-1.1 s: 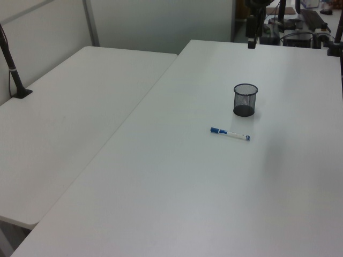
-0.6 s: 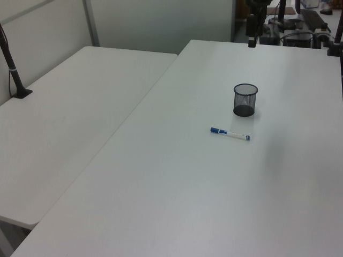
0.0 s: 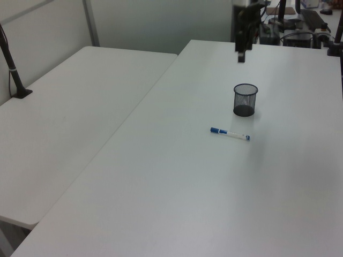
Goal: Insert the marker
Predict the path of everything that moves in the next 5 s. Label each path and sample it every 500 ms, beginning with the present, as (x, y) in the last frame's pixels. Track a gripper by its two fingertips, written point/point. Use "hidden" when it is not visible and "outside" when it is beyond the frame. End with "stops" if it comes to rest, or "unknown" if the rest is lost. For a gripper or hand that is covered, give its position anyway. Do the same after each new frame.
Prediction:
blue and white marker: (230, 134) (230, 134) (230, 134) (230, 134) (229, 134) (226, 126) (219, 89) (230, 72) (237, 74) (239, 83) (242, 96)
gripper: (249, 51)/(242, 62) (231, 84)/(224, 97) (224, 111)/(218, 123) (220, 127)/(215, 136) (218, 131)/(216, 135) (215, 126)/(213, 129) (209, 82)/(206, 84) (221, 59)/(219, 60) (231, 64)/(229, 66) (231, 74)/(228, 77) (233, 70)/(221, 78)

